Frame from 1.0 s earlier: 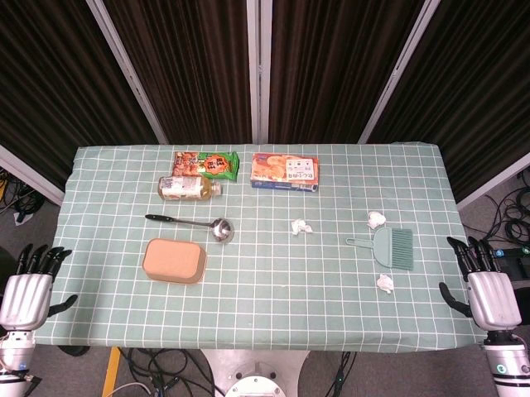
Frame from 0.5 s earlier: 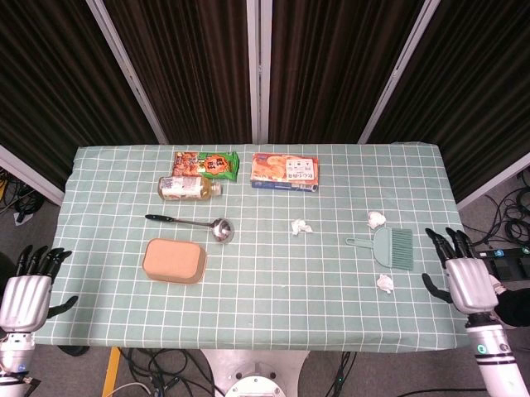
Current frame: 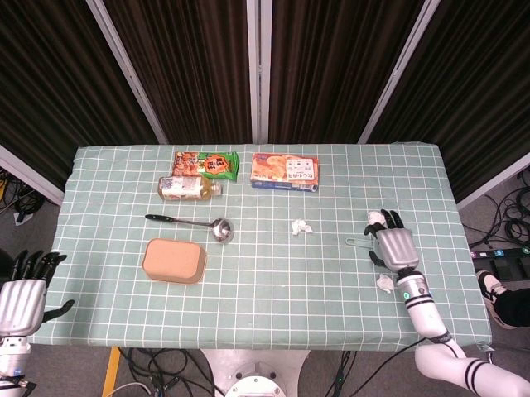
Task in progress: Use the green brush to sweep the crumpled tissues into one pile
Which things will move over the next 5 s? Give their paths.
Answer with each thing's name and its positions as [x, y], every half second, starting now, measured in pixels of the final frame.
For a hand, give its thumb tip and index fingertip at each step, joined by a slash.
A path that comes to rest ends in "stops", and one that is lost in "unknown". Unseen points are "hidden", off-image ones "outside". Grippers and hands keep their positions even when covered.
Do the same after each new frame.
green hand brush: [386, 247] [386, 247] [386, 247] [385, 244] [382, 230] [373, 222] [324, 232] [320, 228] [349, 219] [341, 225] [321, 237]
crumpled white tissue: [376, 219] [376, 219] [376, 219] [376, 219] hidden hidden [353, 222] [351, 222] hidden hidden [318, 242]
right robot hand: [370, 251]/[365, 232] [350, 247]/[345, 232] [356, 247]/[352, 235] [357, 244]/[354, 234] [355, 231]/[352, 218] [348, 218]/[346, 206] [302, 236]/[297, 226] [299, 234]/[294, 222] [330, 217]/[326, 207] [323, 213]/[322, 202] [305, 229]/[302, 218]

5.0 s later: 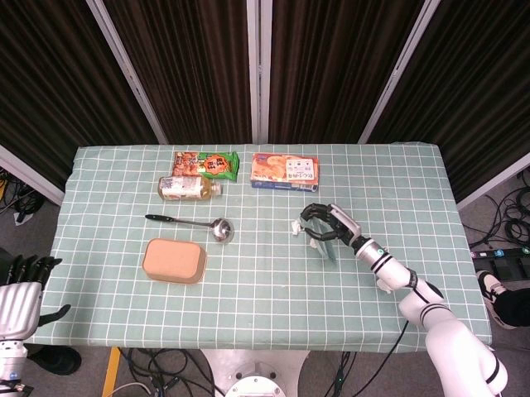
green hand brush: [321, 237] [315, 231] [294, 222] [294, 238] [303, 246] [350, 255] [399, 272] [384, 270] [334, 255] [309, 248] [325, 238]
crumpled white tissue: [301, 227] [301, 227] hidden hidden [292, 251] stops
crumpled white tissue: [318, 242] [306, 247] [306, 247] [307, 252] [306, 264] [306, 264] [306, 264] [306, 264] [306, 264] [297, 265] [295, 265]
crumpled white tissue: [385, 284] [385, 284] hidden [385, 284] [385, 284] [385, 284] [385, 284] hidden hidden hidden [310, 264]
left robot hand: [70, 306]/[61, 260] [70, 306]/[62, 260] [69, 306]/[60, 261] [70, 305]/[62, 259] [71, 305]/[63, 259] [74, 300]/[67, 255] [80, 298]/[74, 253] stops
right robot hand: [305, 229]/[302, 218] [298, 227]/[294, 217] [272, 212]/[269, 201] [268, 227]/[267, 218] [282, 234]/[281, 223] [329, 251]/[326, 240] [379, 261]/[378, 251] [368, 260]/[369, 251] [316, 244]/[316, 234] [288, 238]/[288, 228] [304, 231]/[304, 221]

